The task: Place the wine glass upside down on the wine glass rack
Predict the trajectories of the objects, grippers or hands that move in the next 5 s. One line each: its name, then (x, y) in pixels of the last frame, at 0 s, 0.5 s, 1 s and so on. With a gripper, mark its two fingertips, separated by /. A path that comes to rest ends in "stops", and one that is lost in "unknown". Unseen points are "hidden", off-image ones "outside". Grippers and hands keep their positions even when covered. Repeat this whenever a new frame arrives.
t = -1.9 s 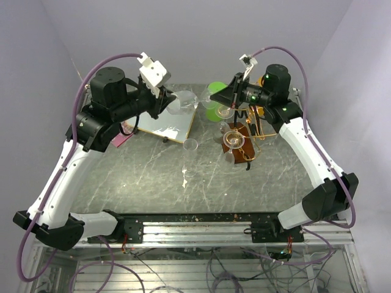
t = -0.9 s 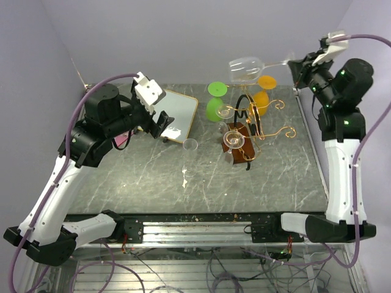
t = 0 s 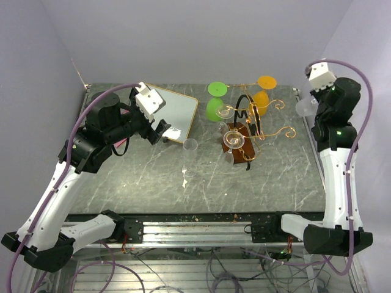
clear wide-bowl wine glass: (310, 105) (295, 118) (281, 127) (275, 125) (274, 121) (274, 119) (274, 119) (274, 120) (274, 119) (275, 118) (277, 118)
robot's right gripper: (342, 90)/(343, 90) (313, 101)/(314, 100) (284, 109)/(285, 108) (273, 107)/(273, 106) (273, 101)/(273, 100) (277, 97)/(278, 96) (279, 100)/(279, 99) (280, 100)/(280, 99) (281, 99)/(281, 98) (283, 97)/(284, 96) (285, 97)/(286, 96)

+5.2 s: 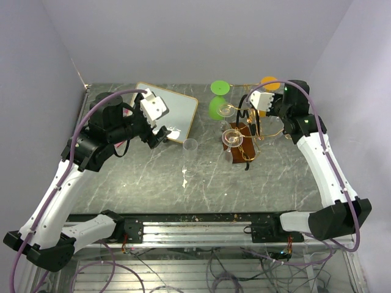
clear tall champagne flute: (190, 157) (190, 157) (190, 157) (190, 157) (190, 157) (190, 157) (192, 158) (186, 147) (166, 124) (169, 99) (177, 94)
robot's left gripper: (158, 109)/(171, 131) (158, 111)/(171, 132) (159, 113)/(171, 134) (166, 117)/(177, 135) (180, 124)/(189, 137) (189, 137)/(194, 146) (191, 146)/(192, 147) (185, 139)/(185, 140) (163, 116)/(163, 117) (152, 93)/(153, 94) (166, 81)/(167, 82)
robot's right gripper: (286, 98)/(286, 97) (282, 105)/(282, 104) (280, 110)/(281, 107) (277, 116)/(280, 106) (276, 121)/(282, 103) (277, 119)/(285, 100) (279, 119)/(288, 99) (285, 107)/(298, 88) (274, 95)/(291, 75) (238, 85)/(254, 73) (221, 89)/(229, 85)

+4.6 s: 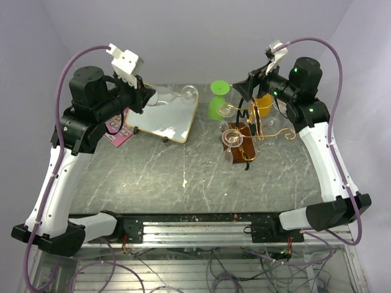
clear tall champagne flute: (170, 96) (179, 93) (187, 91) (204, 82) (226, 72) (247, 62) (283, 73) (317, 92) (311, 126) (296, 146) (284, 151)
robot's left gripper: (154, 89)/(155, 90) (167, 82)/(168, 83) (170, 83)/(171, 84) (172, 83)/(173, 84) (168, 82)/(176, 88) (148, 84)/(165, 98) (145, 90)/(164, 106) (148, 91)/(165, 107) stops
robot's right gripper: (233, 84)/(247, 74) (220, 89)/(227, 85) (215, 91)/(219, 90) (215, 90)/(216, 90) (226, 83)/(227, 82) (274, 66)/(275, 66) (342, 66)/(344, 67) (358, 90)/(360, 90) (340, 111)/(341, 110) (314, 125)/(315, 124) (305, 126)/(306, 125)

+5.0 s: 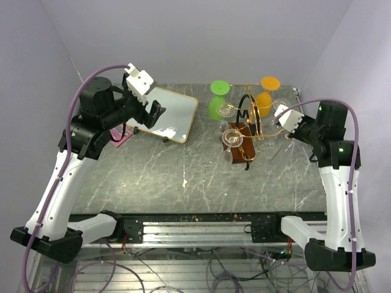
clear tall champagne flute: (285, 151) (278, 152) (270, 152) (274, 153) (282, 153) (283, 156) (282, 159) (280, 159) (279, 160) (277, 158) (277, 155)
robot's left gripper: (150, 91)/(166, 109) (151, 93)/(167, 111) (152, 94)/(167, 112) (152, 94)/(167, 112) (152, 94)/(167, 113) (152, 94)/(167, 113) (152, 94)/(167, 113) (152, 95)/(167, 114) (152, 97)/(167, 115) stops
robot's right gripper: (306, 126)/(306, 125) (295, 126)/(296, 125) (283, 126)/(283, 125) (289, 125)/(289, 124) (294, 124)/(294, 123) (297, 127)/(297, 126) (294, 131)/(294, 130) (291, 131)/(291, 130) (291, 135)/(291, 134) (290, 137)/(291, 135) (287, 141)/(288, 137)

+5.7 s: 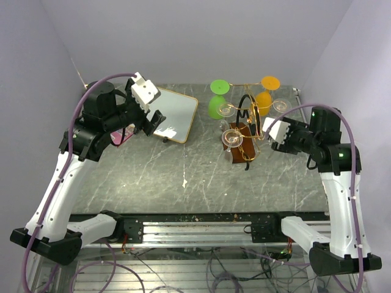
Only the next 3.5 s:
robot's left gripper: (151, 97)/(166, 117) (125, 97)/(148, 109) (107, 103)/(133, 109) (89, 105)/(117, 108) (88, 113)/(116, 115) stops
robot's right gripper: (281, 140)/(286, 127) (273, 111)/(292, 97) (286, 95)/(315, 93) (290, 97)/(321, 95) (297, 110)/(329, 109) (292, 113)/(322, 113) (297, 114)/(327, 115) (298, 114)/(328, 115)

